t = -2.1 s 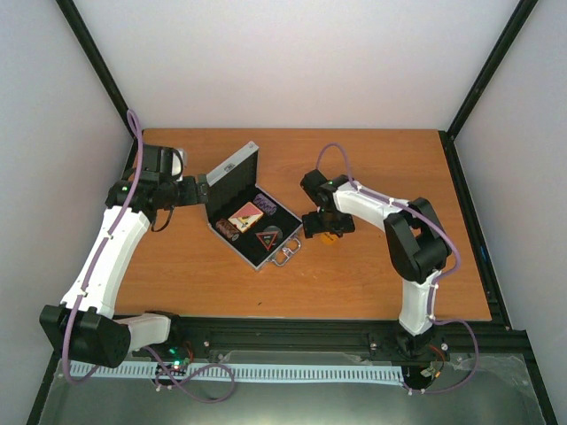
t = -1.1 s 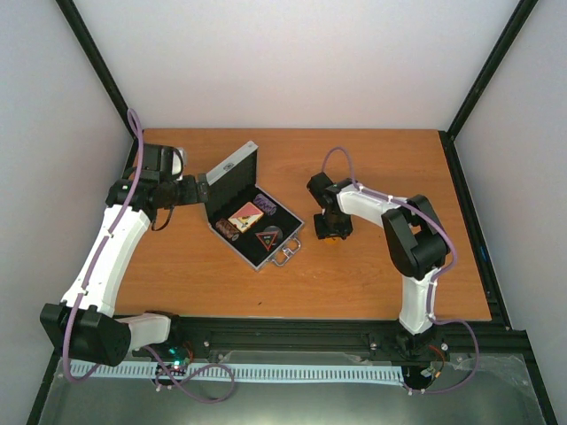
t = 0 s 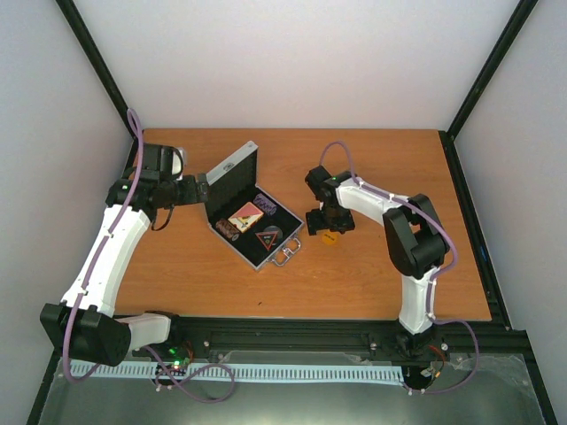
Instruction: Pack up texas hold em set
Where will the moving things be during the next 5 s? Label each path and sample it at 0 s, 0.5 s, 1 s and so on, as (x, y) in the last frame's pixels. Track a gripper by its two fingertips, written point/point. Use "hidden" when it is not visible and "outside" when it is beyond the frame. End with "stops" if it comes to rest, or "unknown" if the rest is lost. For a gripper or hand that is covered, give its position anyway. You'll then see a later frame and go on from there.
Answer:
robot's left gripper: (174, 192)/(208, 187) (172, 193)/(206, 188) (170, 193)/(205, 188) (170, 193)/(205, 188) (167, 189)/(202, 184) (163, 166)/(199, 159) (245, 155)/(277, 163) (299, 210)/(323, 229) (327, 228)/(344, 249) stops
robot's right gripper: (314, 234)/(341, 230) (321, 237)/(343, 234) (325, 237)/(339, 235) (323, 229)/(332, 228) (311, 222)/(342, 220) (312, 221)/(343, 219) (338, 187)/(368, 193) (350, 176)/(379, 185) (356, 176)/(385, 186) (362, 183)/(391, 194) (360, 187)/(388, 198)

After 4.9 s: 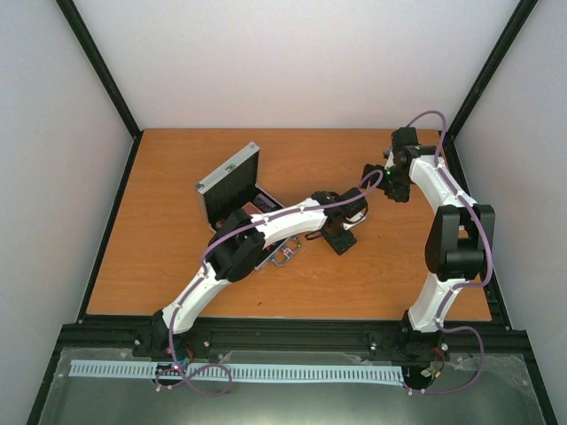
robot's left gripper: (328, 230)/(345, 249) (326, 230)/(344, 249) (320, 225)/(337, 242) (317, 233)/(328, 243) (311, 232)/(327, 246) (319, 227)/(334, 241) (320, 230)/(331, 239) (319, 229)/(328, 237) (317, 221)/(335, 236) (322, 221)/(340, 235) (321, 228)/(338, 240)

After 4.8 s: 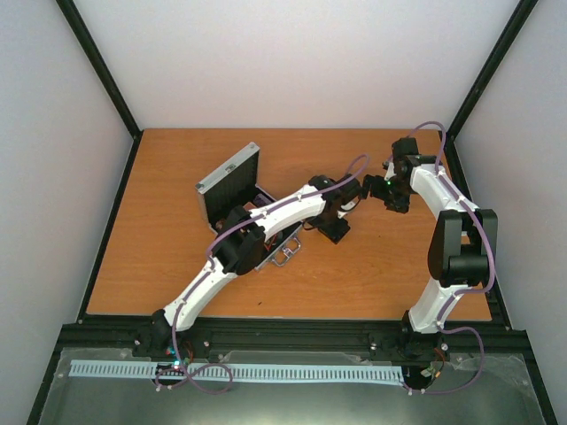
robot's left gripper: (320, 227)/(337, 240) (322, 230)/(336, 240) (322, 230)/(334, 239) (316, 228)/(327, 236) (313, 220)/(330, 233) (320, 225)/(339, 238) (318, 230)/(337, 244) (321, 233)/(333, 241) (319, 231)/(330, 239) (311, 225)/(323, 235) (305, 216)/(317, 226)
robot's right gripper: (359, 197)/(387, 208) (359, 197)/(387, 208) (359, 197)/(387, 208) (359, 197)/(387, 208) (359, 197)/(387, 208) (370, 193)/(397, 207) stops

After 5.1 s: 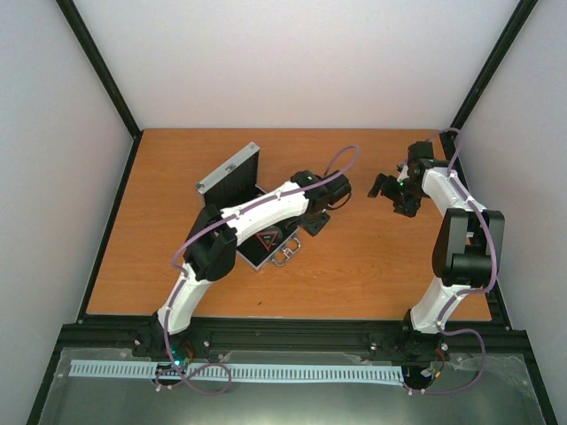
silver aluminium poker case: (249, 207) (249, 207) (249, 207) (249, 207) (249, 207) (249, 207) (249, 207) (251, 211) (254, 218) (257, 225) (257, 225)
robot's left gripper: (298, 217)/(310, 227) (275, 219)/(288, 228) (261, 224)/(274, 232) (259, 222)/(280, 234) (263, 199)/(292, 212) (268, 142)/(302, 155) (196, 127)/(231, 125) (196, 162)/(228, 158) (201, 172)/(232, 168) (224, 185)/(251, 178) (237, 219)/(264, 214)
robot's right gripper: (369, 195)/(395, 211) (368, 196)/(393, 211) (368, 197)/(393, 213) (368, 197)/(393, 213) (368, 198)/(393, 214) (364, 198)/(390, 212) (349, 198)/(375, 210) (324, 184)/(350, 193) (324, 188)/(350, 197) (314, 219)/(335, 226) (293, 249)/(313, 254)

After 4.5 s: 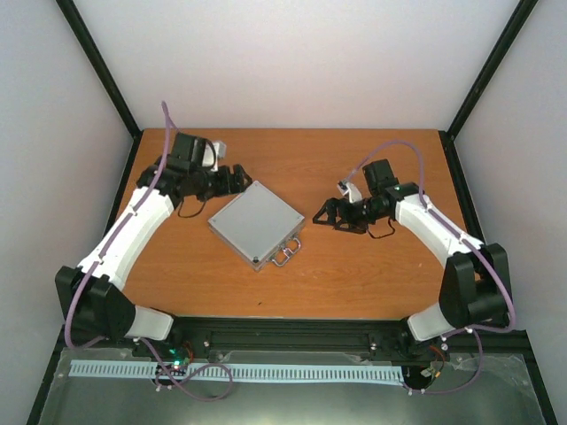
robot's left gripper: (226, 188)/(252, 181) (237, 219)/(264, 215) (235, 229)/(262, 224) (235, 232)/(262, 227) (235, 231)/(262, 227) (237, 226)/(264, 222) (238, 229)/(265, 225) (241, 225)/(267, 221) (242, 225)/(268, 220) stops
robot's right gripper: (313, 220)/(334, 227) (292, 249)/(312, 254) (284, 253)/(301, 258) (288, 256)/(298, 260) (287, 254)/(294, 257) (289, 255)/(293, 257) (291, 256)/(291, 256) (290, 252)/(290, 252) (284, 240)/(284, 240) (284, 247)/(297, 247) (294, 252)/(308, 246)

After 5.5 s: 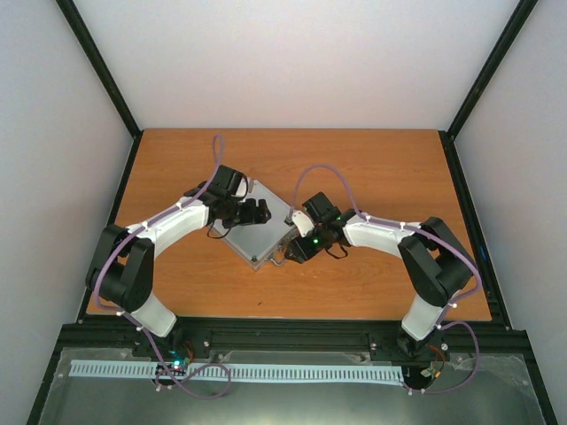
robot's right gripper: (286, 256)/(297, 248) (280, 254)/(290, 246) (277, 256)/(287, 248) (275, 256)/(284, 250) (278, 251)/(284, 249) (277, 249)/(283, 248) (275, 243)/(281, 242) (276, 244)/(284, 242) (282, 249)/(294, 244) (277, 251)/(290, 245) (268, 250)/(281, 241)

